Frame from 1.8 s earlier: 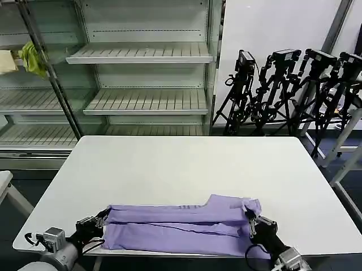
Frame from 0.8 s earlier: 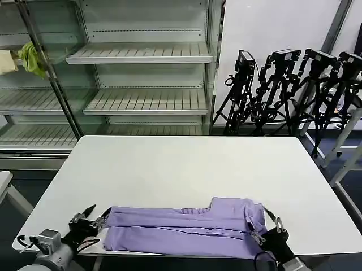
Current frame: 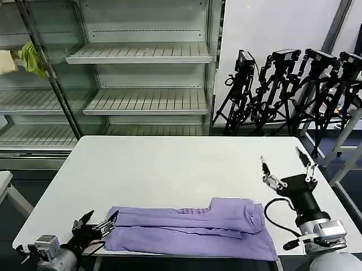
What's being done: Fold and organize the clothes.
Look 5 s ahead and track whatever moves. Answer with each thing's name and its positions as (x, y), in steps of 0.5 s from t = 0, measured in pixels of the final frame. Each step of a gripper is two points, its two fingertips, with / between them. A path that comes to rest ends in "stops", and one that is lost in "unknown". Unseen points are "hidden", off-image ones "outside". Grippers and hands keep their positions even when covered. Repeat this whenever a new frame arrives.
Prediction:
purple printed shirt: (191, 230) (191, 230) (191, 230) (192, 230) (193, 230) (178, 226) (149, 222) (143, 221) (142, 220) (152, 219) (158, 220)
robot's left gripper: (95, 208)/(116, 208) (101, 220)/(121, 219) (109, 225)/(126, 223) (121, 225)/(121, 225) (120, 222)/(120, 222) (105, 212)/(105, 212) (78, 209)/(78, 209) (59, 205)/(59, 205) (79, 189)/(80, 189) (114, 183)/(115, 183) (147, 195)/(147, 195)
robot's right gripper: (266, 154)/(295, 147) (269, 139)/(302, 132) (268, 137)/(303, 130) (267, 138)/(302, 131) (264, 142)/(299, 135) (260, 142)/(294, 135) (254, 142)/(288, 134) (254, 141)/(288, 134) (257, 144)/(290, 137) (258, 144)/(290, 138) (263, 144)/(296, 139)

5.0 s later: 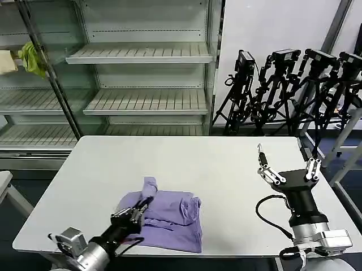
purple printed shirt: (158, 220) (159, 222) (161, 222) (161, 222) (161, 222) (161, 222) (161, 222) (161, 222) (161, 222) (158, 220) (134, 211)
robot's left gripper: (147, 195)/(147, 195) (165, 204)/(166, 204) (174, 208)/(175, 208) (167, 204)/(186, 209) (155, 196)/(175, 200) (131, 200)/(151, 201) (120, 206)/(139, 205) (120, 212)/(138, 211) (129, 212)/(130, 212) (129, 210)/(129, 210) (106, 200)/(107, 200)
robot's right gripper: (263, 144)/(296, 139) (264, 146)/(297, 141) (264, 148)/(297, 144) (262, 150)/(295, 145) (259, 149)/(292, 144) (259, 141)/(292, 135) (256, 137)/(290, 130) stops

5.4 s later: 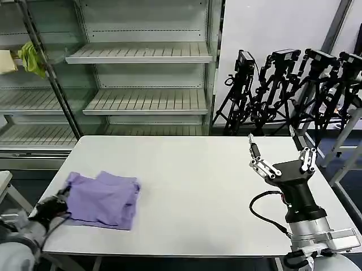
purple printed shirt: (101, 202) (91, 195) (81, 187) (106, 189) (120, 190) stops
robot's left gripper: (72, 187)/(72, 187) (39, 154)/(39, 154) (88, 171)/(88, 171) (138, 189)/(138, 190) (146, 184)/(164, 185) (138, 167)/(156, 166) (101, 162)/(123, 159) (78, 168)/(103, 164) (76, 169)/(101, 165) (71, 170)/(96, 166) (71, 171)/(95, 166)
robot's right gripper: (254, 134)/(289, 127) (258, 135)/(293, 129) (262, 141)/(296, 136) (263, 149)/(296, 145) (257, 153)/(290, 149) (252, 154)/(283, 150) (210, 171)/(232, 171) (172, 179)/(192, 176) (161, 190)/(181, 183) (153, 195)/(173, 187) (150, 200)/(166, 193)

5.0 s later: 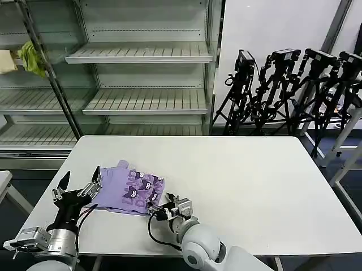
purple printed shirt: (123, 190) (124, 190) (129, 191) (139, 191) (174, 192) (192, 193) (206, 193) stops
robot's left gripper: (71, 171)/(95, 166) (69, 171)/(94, 166) (68, 171)/(93, 166) (72, 169)/(97, 164) (82, 166)/(106, 162) (92, 164)/(116, 161) (97, 165)/(121, 162) (97, 160)/(121, 158) (89, 148)/(115, 147) (79, 140)/(107, 140) (78, 141)/(106, 140)
robot's right gripper: (150, 200)/(166, 193) (158, 198)/(158, 198) (162, 196)/(162, 196) (174, 194)/(174, 194) (210, 192)/(210, 192) (237, 187)/(237, 187) (235, 187)/(256, 181) (242, 171)/(264, 165) (262, 138)/(288, 132) (268, 130)/(296, 122) (271, 132)/(301, 125)

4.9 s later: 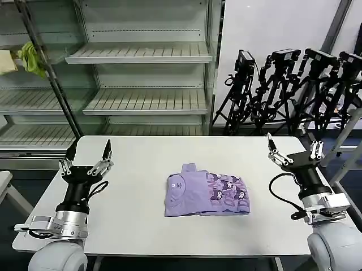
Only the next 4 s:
robot's left gripper: (77, 141)/(106, 140) (78, 141)/(107, 141) (76, 139)/(106, 139) (76, 140)/(105, 140) (76, 139)/(105, 139) (76, 140)/(106, 139) (75, 139)/(105, 139) (69, 135)/(101, 136) (70, 135)/(102, 136)
robot's right gripper: (270, 132)/(299, 124) (275, 132)/(304, 127) (279, 133)/(309, 128) (280, 132)/(311, 127) (280, 132)/(311, 127) (280, 132)/(311, 127) (280, 132)/(311, 127) (273, 133)/(303, 128) (273, 133)/(304, 127)

